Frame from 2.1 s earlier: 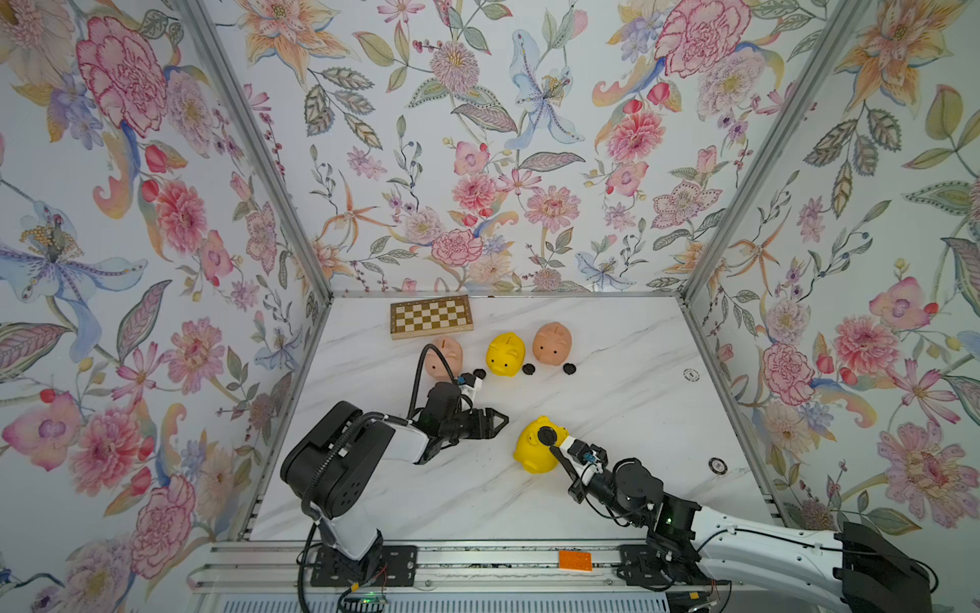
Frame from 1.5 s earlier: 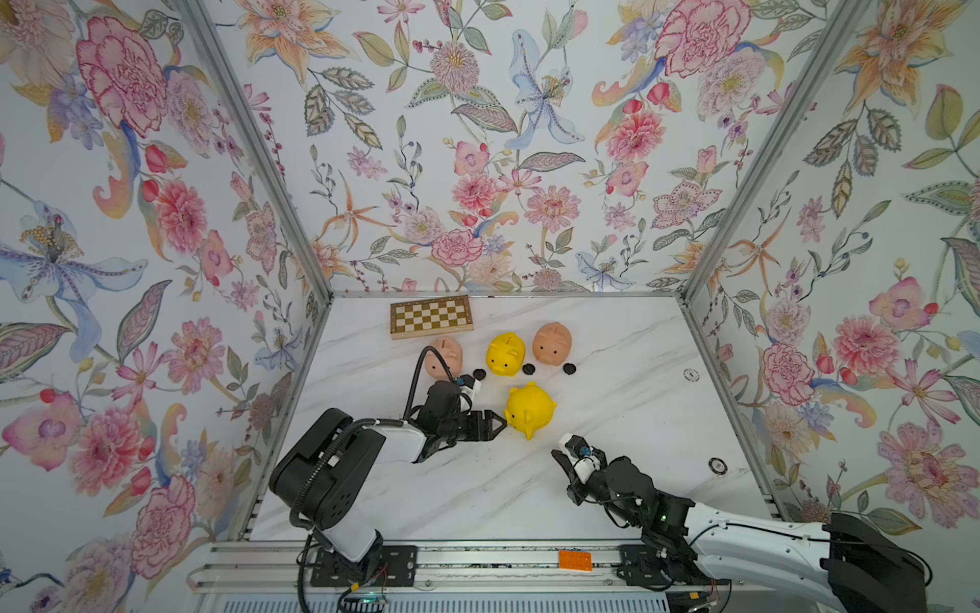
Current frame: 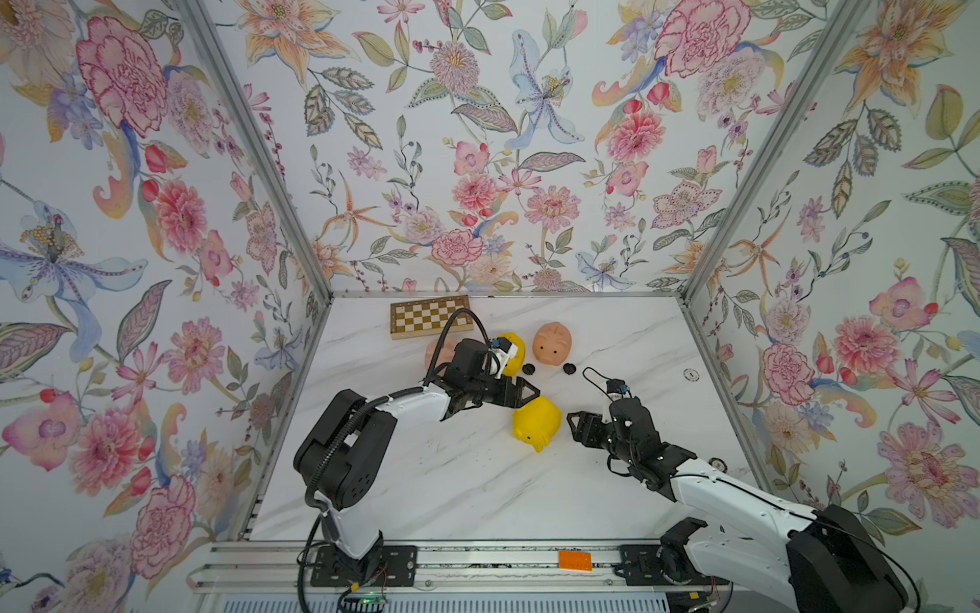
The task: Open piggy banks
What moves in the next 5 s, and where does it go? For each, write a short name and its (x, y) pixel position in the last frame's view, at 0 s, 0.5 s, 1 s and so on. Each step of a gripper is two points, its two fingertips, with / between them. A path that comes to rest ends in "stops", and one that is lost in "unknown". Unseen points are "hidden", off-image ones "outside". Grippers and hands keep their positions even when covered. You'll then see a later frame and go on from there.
yellow piggy bank: (537, 421) (537, 420) (537, 420) (537, 421) (537, 421) (535, 420) (526, 413) (534, 417) (533, 417) (526, 416) (518, 413)
robot's left gripper: (518, 389)/(540, 393) (518, 415)/(540, 421) (510, 406)/(537, 413) (519, 403)/(554, 419) (518, 405)/(553, 426) (518, 410)/(552, 430) (503, 409)/(539, 419) (514, 390)/(550, 399) (513, 399)/(548, 407) (508, 410)/(537, 411) (502, 413)/(524, 409)
robot's right gripper: (568, 417)/(591, 420) (559, 418)/(583, 422) (560, 411)/(583, 415) (574, 416)/(598, 424) (576, 427)/(600, 437) (570, 426)/(592, 435) (568, 426)/(590, 435) (565, 425)/(587, 434) (561, 422)/(582, 431) (562, 421)/(583, 430) (547, 418)/(561, 429)

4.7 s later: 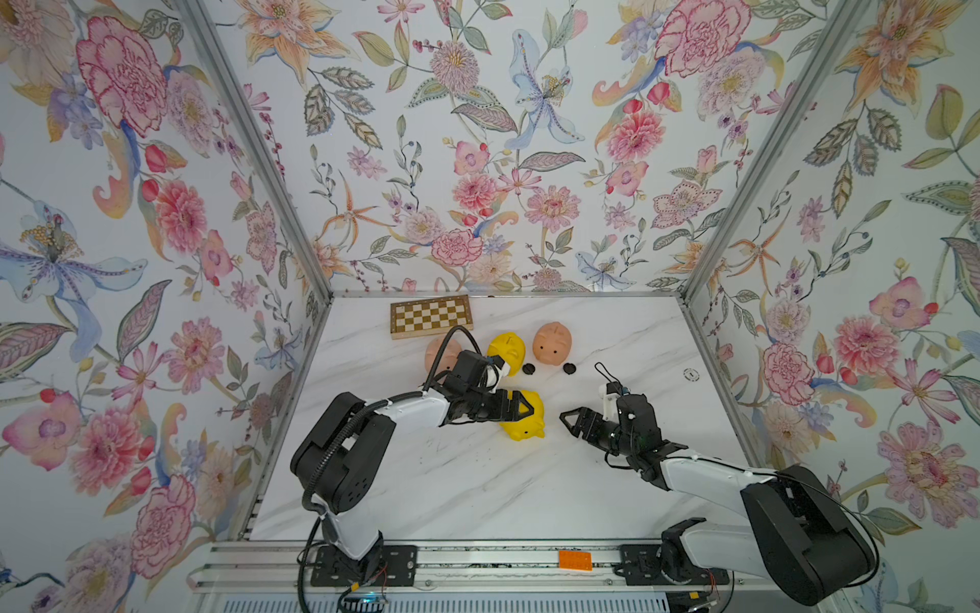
yellow piggy bank: (522, 415) (514, 412) (514, 412) (514, 412) (516, 412) (517, 411) (527, 426) (539, 445) (541, 451) (524, 454) (508, 458)
robot's left gripper: (506, 412)/(532, 411) (499, 413)/(520, 408) (499, 412)/(519, 407) (499, 412)/(519, 406) (497, 412)/(518, 406) (492, 409)/(515, 402) (475, 392)/(500, 390) (469, 397)/(492, 396) (469, 404)/(493, 404) (481, 432)/(510, 436) (483, 435)/(517, 443)
robot's right gripper: (561, 416)/(580, 426) (536, 420)/(551, 435) (529, 410)/(537, 429) (522, 417)/(528, 435) (521, 415)/(527, 434) (521, 413)/(533, 429) (539, 432)/(566, 443) (536, 452)/(572, 457) (552, 428)/(587, 440) (565, 444)/(601, 453) (530, 455)/(563, 457)

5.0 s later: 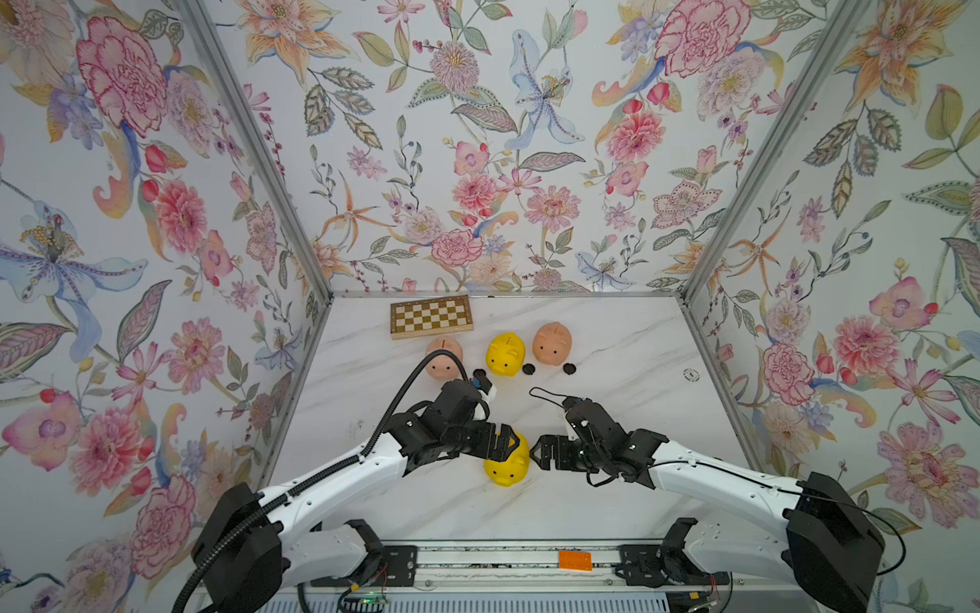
yellow piggy bank: (507, 458) (507, 460) (506, 460) (505, 460) (505, 460) (508, 460) (524, 453) (519, 442) (513, 437) (512, 431) (508, 428)
robot's left gripper: (483, 435)/(519, 443) (492, 440)/(532, 457) (489, 451)/(529, 469) (494, 447)/(530, 462) (488, 449)/(527, 465) (492, 454)/(527, 467) (500, 444)/(531, 447) (490, 439)/(521, 438) (479, 433)/(509, 431) (482, 431)/(511, 430) (478, 415)/(507, 414)
robot's right gripper: (532, 453)/(565, 456) (568, 433)/(599, 445) (568, 437)/(598, 447) (570, 436)/(599, 447) (569, 436)/(598, 446) (567, 436)/(595, 445) (564, 429)/(587, 433) (555, 426)/(577, 430) (541, 431)/(564, 433) (531, 429)/(553, 431) (523, 427)/(544, 427)

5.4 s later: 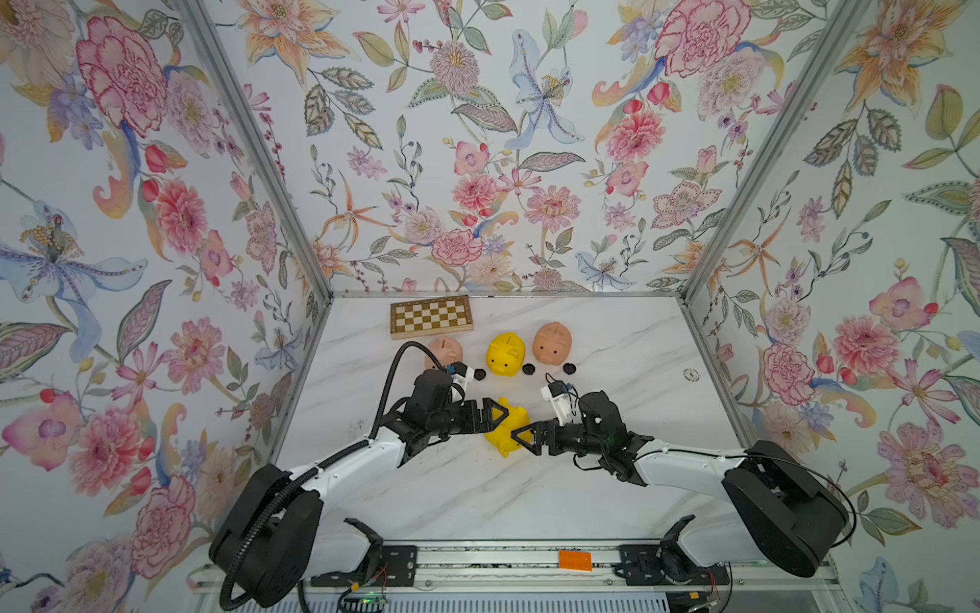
yellow piggy bank: (507, 428) (502, 430) (502, 430) (498, 432) (496, 434) (498, 435) (493, 437) stops
robot's right gripper: (512, 435)/(530, 431) (515, 452)/(533, 446) (539, 427)/(565, 431) (519, 429)/(546, 429) (517, 437)/(545, 438) (531, 432)/(553, 436) (521, 435)/(532, 438) (515, 437)/(523, 435) (516, 449)/(522, 438) (508, 443)/(512, 434) (503, 441)/(507, 433)

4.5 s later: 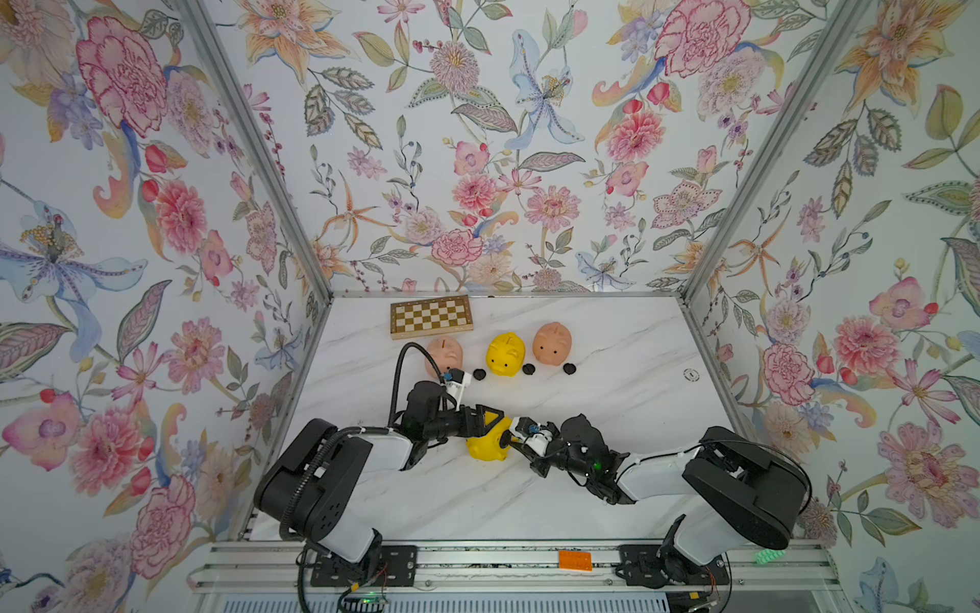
black round plug: (505, 438) (503, 438) (501, 437) (498, 436) (498, 434) (497, 435) (496, 435) (519, 428) (570, 369) (605, 375) (619, 377)
robot's right gripper: (508, 443)/(512, 434) (503, 441)/(507, 433) (497, 440)/(500, 433) (496, 434)/(496, 433) (496, 433)/(496, 432) (495, 435)/(496, 434) (497, 439)/(498, 438) (518, 430)/(519, 429) (571, 376)/(572, 376) (618, 381)/(620, 381) (607, 375)/(623, 379)

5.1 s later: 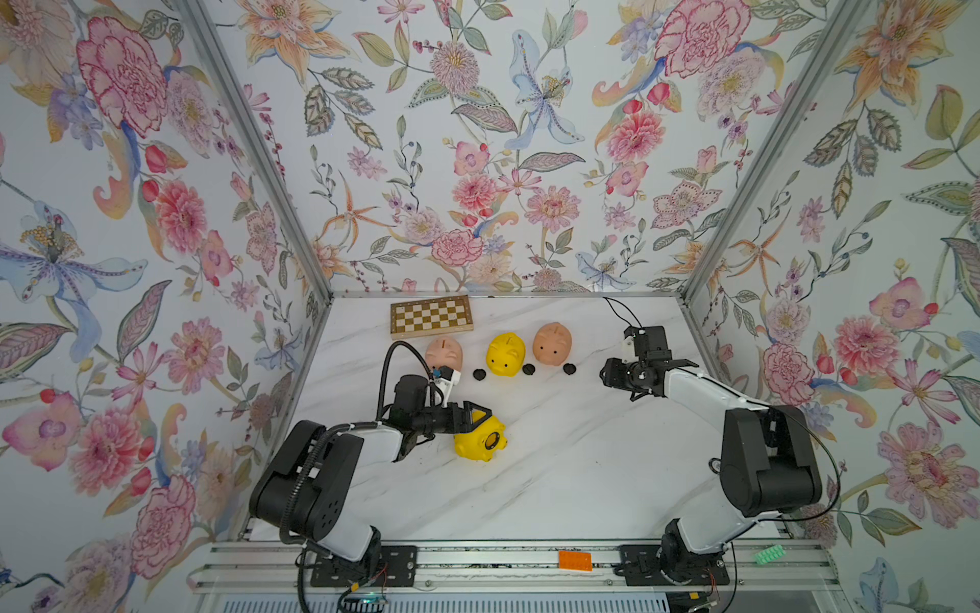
robot's left gripper: (471, 413)/(490, 413) (468, 416)/(488, 415) (468, 415)/(488, 413) (469, 417)/(488, 414) (467, 413)/(486, 409) (448, 405)/(472, 398) (437, 433)/(460, 423) (436, 431)/(452, 420) stops
robot's right gripper: (600, 374)/(616, 378) (519, 430)/(537, 427) (483, 449)/(499, 445) (476, 443)/(489, 444) (475, 435)/(488, 440) (477, 430)/(485, 436) (476, 428)/(484, 434) stops

